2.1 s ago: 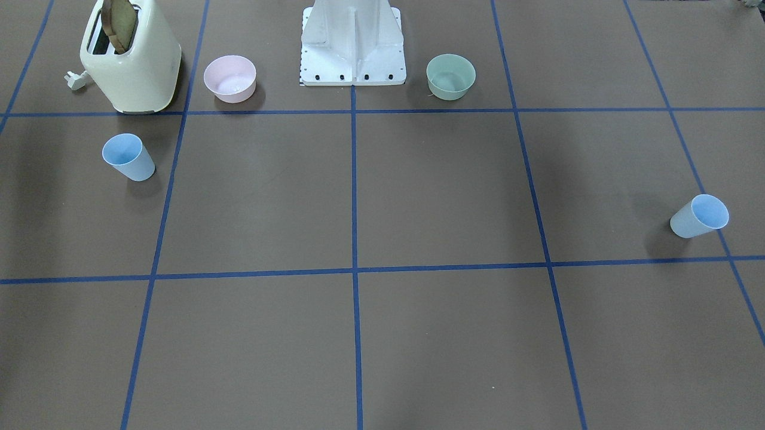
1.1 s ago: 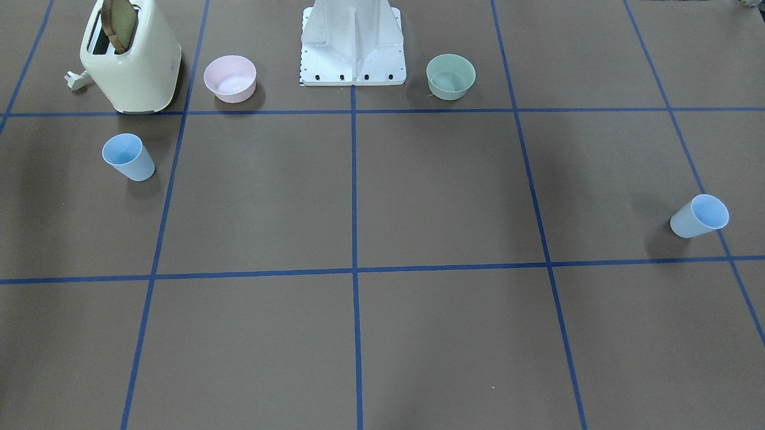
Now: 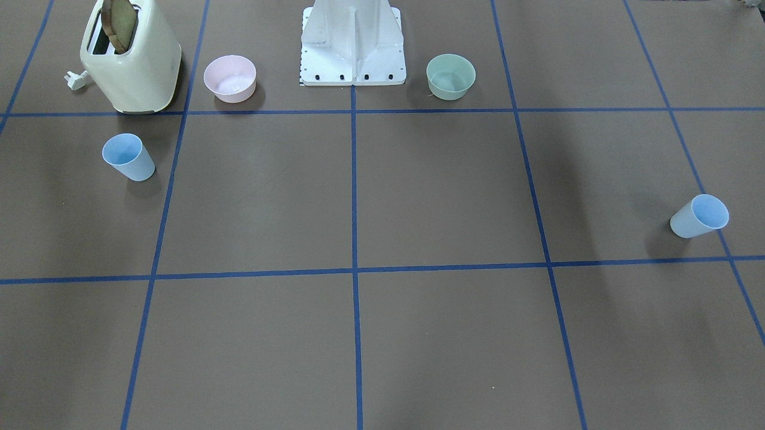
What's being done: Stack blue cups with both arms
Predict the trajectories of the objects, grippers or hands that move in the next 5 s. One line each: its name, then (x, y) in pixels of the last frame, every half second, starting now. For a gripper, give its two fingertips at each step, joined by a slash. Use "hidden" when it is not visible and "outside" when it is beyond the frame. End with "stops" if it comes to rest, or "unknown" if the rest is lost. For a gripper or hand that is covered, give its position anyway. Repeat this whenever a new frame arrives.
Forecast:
robot's left gripper: outside outside/(746, 222) outside/(730, 221) outside/(724, 217) (763, 217)/(721, 210) (760, 215)/(719, 209) (755, 216)/(715, 209) (749, 219)/(714, 213) (734, 220)/(714, 216) (723, 219)/(722, 219) (712, 226)/(710, 226)
robot's right gripper: outside (29, 150)/outside (50, 167)/(3, 169) (51, 170)/(4, 172) (52, 170)/(5, 172) (52, 169)/(5, 172) (52, 170)/(5, 172) stops

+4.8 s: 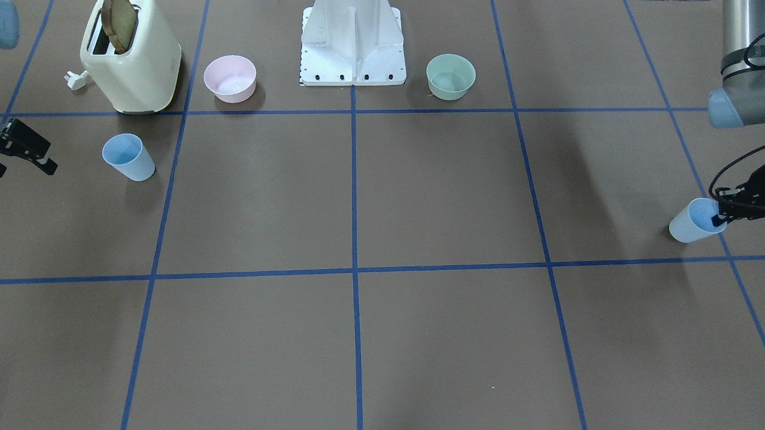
light blue cup: (697, 220) (667, 234) (599, 235) (539, 236) (513, 232) (486, 226) (449, 211) (420, 198) (420, 198) (413, 197) (401, 193)
robot's left gripper: (719, 223)/(717, 223) (692, 237)/(690, 237) (617, 241)/(616, 241) (555, 234)/(554, 234) (533, 228)/(532, 228) (502, 225)/(500, 225) (452, 204)/(451, 204) (439, 194)/(437, 195) (438, 194)/(437, 194) (438, 194)/(436, 194) (430, 192)/(428, 192)
robot's right gripper: (54, 171)/(6, 173) (74, 170)/(26, 172) (90, 162)/(43, 166) (110, 155)/(65, 160) (114, 152)/(70, 157) (116, 151)/(72, 156) (121, 149)/(77, 154) (121, 147)/(80, 152) (118, 151)/(90, 154) (117, 156)/(96, 158) (116, 161)/(115, 161)

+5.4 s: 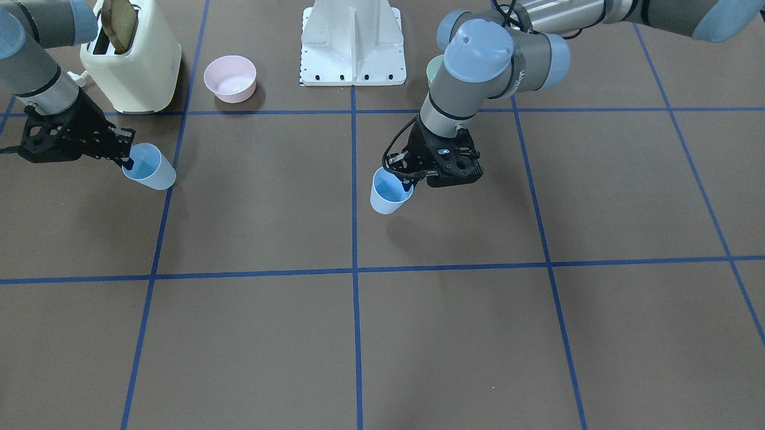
light blue cup: (391, 190) (378, 193) (365, 196) (360, 195) (358, 193) stops
light blue cup: (148, 166) (158, 174) (167, 183) (169, 186) (167, 188) (165, 190) (164, 191) (182, 191) (207, 191) (256, 186) (310, 180)
robot's left gripper: (409, 185)/(408, 185) (386, 185)/(384, 185) (381, 189)/(380, 189) (379, 187)/(378, 187) (377, 185)/(376, 185) (377, 184)/(376, 184) (385, 182)/(368, 184) (399, 172)/(358, 173) (472, 188)/(427, 185) (604, 215)/(556, 206) (717, 224)/(663, 213)
robot's right gripper: (131, 168)/(129, 168) (142, 180)/(140, 180) (149, 185)/(148, 185) (148, 187)/(147, 187) (148, 188)/(146, 188) (146, 190)/(144, 190) (144, 191)/(143, 191) (150, 191)/(149, 191) (181, 190)/(180, 190) (236, 187)/(235, 186) (293, 178)/(292, 178)

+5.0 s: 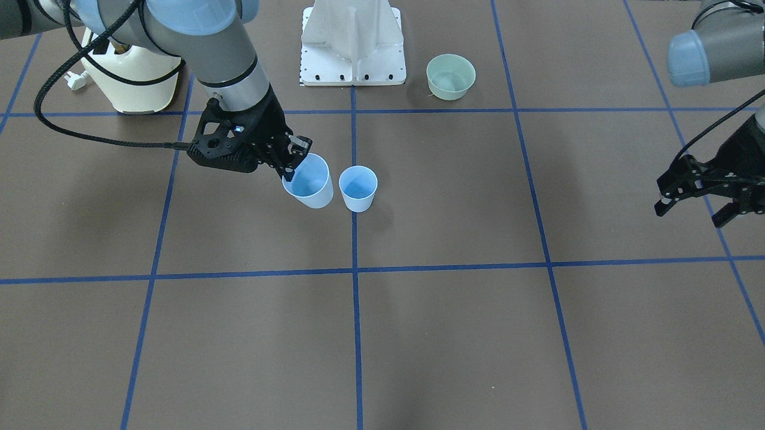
light blue cup: (308, 180) (339, 174) (351, 172) (351, 172) (353, 171) (355, 169) (357, 167) (357, 167) (356, 170) (357, 178) (357, 184)
robot's left gripper: (712, 224)/(658, 213) outside/(716, 207) outside/(724, 196) stops
robot's right gripper: (290, 179)/(289, 179) (328, 171)/(327, 171) (335, 169)/(333, 169) (333, 170)/(331, 170) (335, 166)/(334, 166) (339, 163)/(337, 163) (339, 164)/(338, 164) (339, 165)/(338, 165) (338, 165)/(337, 165) (343, 167)/(332, 165) (352, 172)/(311, 165)

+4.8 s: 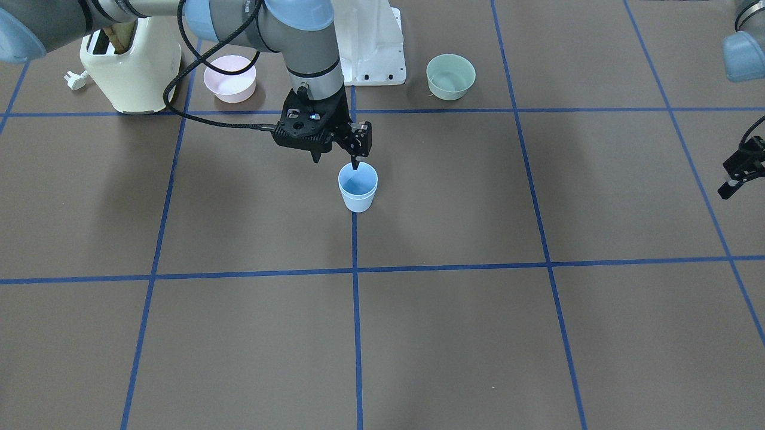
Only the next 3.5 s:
robot's left gripper: outside/(723, 197) outside/(722, 196) outside/(723, 197) outside/(734, 197) outside/(749, 194) outside outside outside
robot's right gripper: (353, 169)/(318, 163) (312, 202)/(262, 197) (172, 249)/(110, 250) (14, 250)/outside outside outside outside outside

